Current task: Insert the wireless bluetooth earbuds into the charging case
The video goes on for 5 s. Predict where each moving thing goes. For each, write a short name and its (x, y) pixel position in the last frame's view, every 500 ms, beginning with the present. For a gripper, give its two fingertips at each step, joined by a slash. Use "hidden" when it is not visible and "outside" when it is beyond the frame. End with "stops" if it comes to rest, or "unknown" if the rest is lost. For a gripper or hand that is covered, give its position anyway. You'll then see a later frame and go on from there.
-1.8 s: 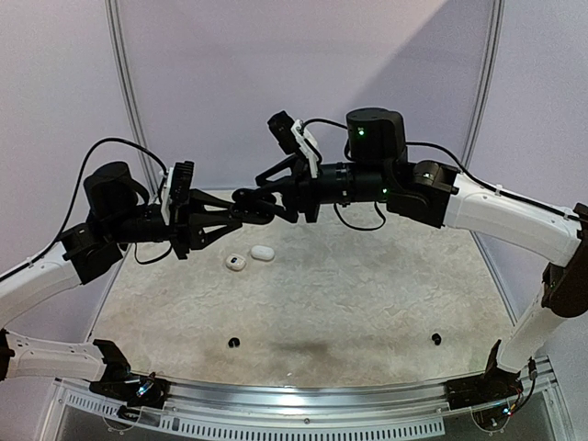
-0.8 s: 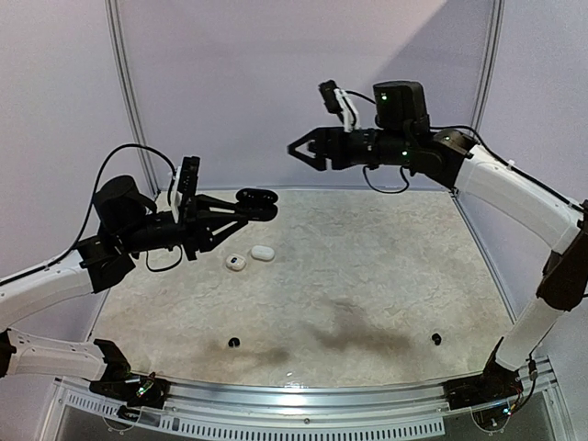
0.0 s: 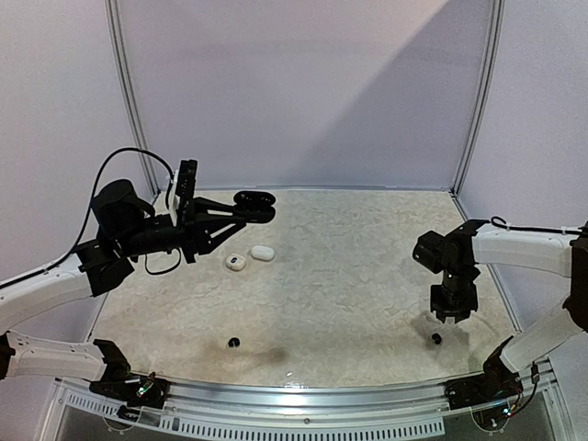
black earbud: (436, 339) (436, 339) (432, 339) (419, 340) (417, 339) (420, 331) (422, 326) stops
robot's right gripper: (444, 320)/(455, 320) (439, 336)/(448, 336) (433, 336)/(440, 337) (417, 345)/(423, 346) (414, 343)/(420, 344) (424, 333)/(431, 333) (429, 327)/(435, 327) (426, 327)/(433, 327) (427, 327)/(432, 328) (426, 327)/(432, 328) (422, 320)/(428, 322)

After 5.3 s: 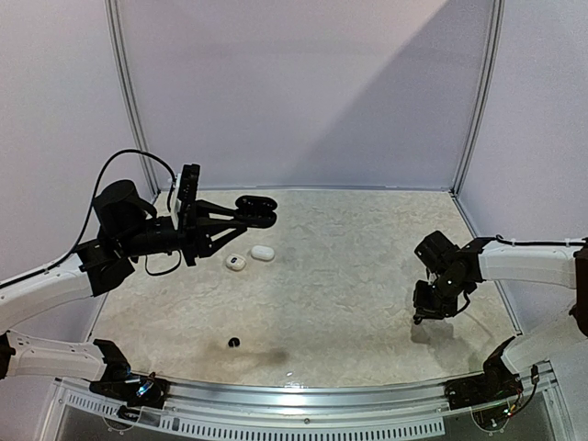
black charging case: (255, 211) (255, 211) (256, 211) (260, 216) (257, 221) (258, 218) (259, 218) (259, 215) (249, 201) (233, 186) (201, 182)
black earbud: (417, 320) (414, 312) (390, 264) (323, 160) (277, 179) (259, 205) (265, 220) hidden hidden hidden hidden
robot's left gripper: (244, 216)/(245, 225) (243, 216)/(245, 225) (244, 212)/(245, 221) (248, 217)/(246, 229) (247, 222)/(244, 235) (248, 218)/(245, 230) (248, 219)/(246, 230) (249, 217)/(246, 228) (248, 208)/(248, 217) (221, 194)/(227, 198) (185, 190)/(192, 194)
robot's right gripper: (417, 313)/(423, 315) (416, 311)/(417, 311) (401, 262)/(402, 262) (321, 147)/(321, 146) (277, 167)/(278, 166) (257, 207)/(258, 205) (265, 219)/(265, 217) (265, 225)/(267, 214) (262, 208)/(268, 183) (328, 137)/(348, 137) (247, 251)/(264, 245)

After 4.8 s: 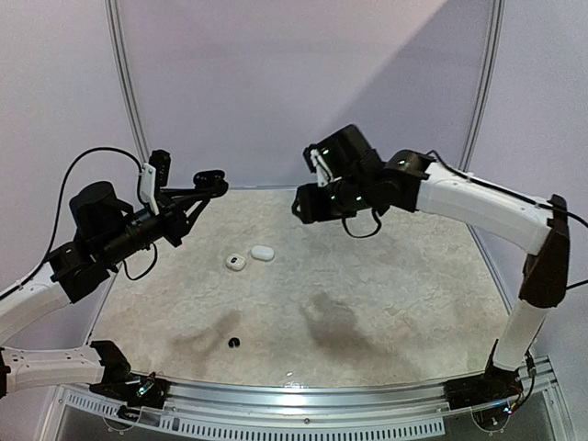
black charging case: (210, 184) (189, 180) (188, 182) (191, 185) (194, 187) (196, 189) (197, 191) stops
robot's left gripper: (200, 192)/(207, 196) (180, 190)/(187, 194) (179, 192)/(186, 196) (182, 194)/(189, 198) (186, 197)/(192, 202) (186, 199)/(193, 203) (187, 199)/(194, 204) (189, 202)/(196, 207) stops
robot's right gripper: (291, 211)/(311, 209) (224, 301)/(233, 296) (223, 327)/(228, 323) (230, 338)/(233, 333) (233, 345)/(237, 339) (243, 350)/(246, 344) (242, 350)/(245, 346) (240, 348)/(242, 345) (243, 352)/(245, 348) (251, 343)/(254, 341) (345, 320)/(349, 319)

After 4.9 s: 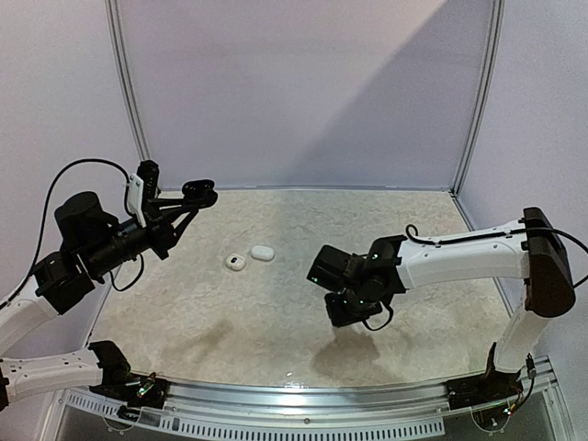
black charging case: (199, 194) (200, 194) (204, 197) (222, 193) (231, 187) (230, 186) (231, 188) (234, 192) (237, 198) (240, 203) (242, 208)
black earbud: hidden (348, 340) hidden (260, 189) hidden hidden hidden hidden hidden hidden hidden
robot's left gripper: (190, 203)/(197, 208) (190, 203)/(197, 208) (191, 203)/(197, 208) (217, 205)/(223, 212) (223, 191)/(229, 200) (223, 191)/(228, 199) (224, 193)/(229, 201) (226, 198)/(231, 206) (228, 205)/(233, 212) (230, 209)/(234, 216) (231, 213)/(236, 220)
robot's right gripper: (341, 317)/(345, 316) (353, 336)/(359, 335) (351, 339)/(354, 338) (292, 226)/(295, 225) (228, 177)/(231, 176) (227, 185)/(230, 183) (225, 189)/(229, 187) (227, 195)/(233, 191) (230, 201)/(240, 195) (231, 206)/(244, 198) (232, 211)/(248, 199)

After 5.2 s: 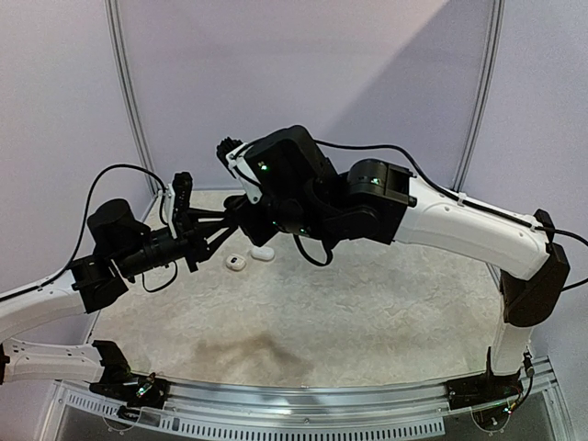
black charging case: (243, 210) (240, 208) (235, 203) stops
black earbud: hidden hidden hidden hidden (355, 333) hidden hidden hidden (346, 347) stops
robot's right gripper: (233, 215)/(248, 202) (232, 212)/(236, 209) (256, 187)/(260, 185) (350, 246)/(352, 245) (364, 331)/(367, 330) (349, 346)/(363, 342) (347, 366)/(363, 360) (342, 379)/(360, 370) (348, 321)/(355, 317) (345, 337)/(350, 331) (346, 344)/(351, 338)

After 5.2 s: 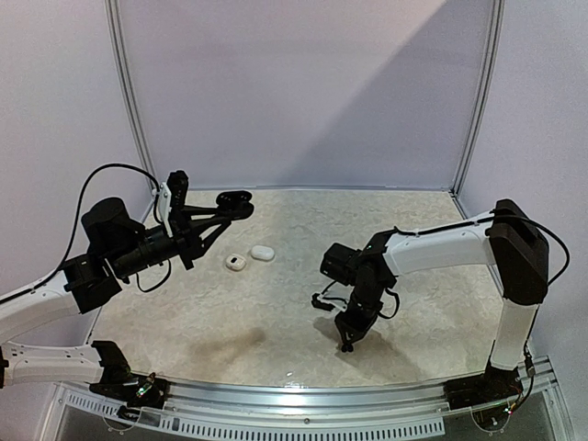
black earbud: (346, 347) (346, 353) (343, 348) (322, 280) (289, 191) hidden hidden hidden hidden hidden hidden
robot's right gripper: (345, 345)/(350, 339) (346, 350)/(348, 349) (344, 353)/(344, 353) (330, 266)/(330, 266) (265, 183)/(265, 183) (230, 203)/(230, 203) (235, 196)/(235, 196) (234, 201)/(234, 201) (234, 209)/(237, 201) (237, 218)/(241, 206) (244, 188)/(255, 171)

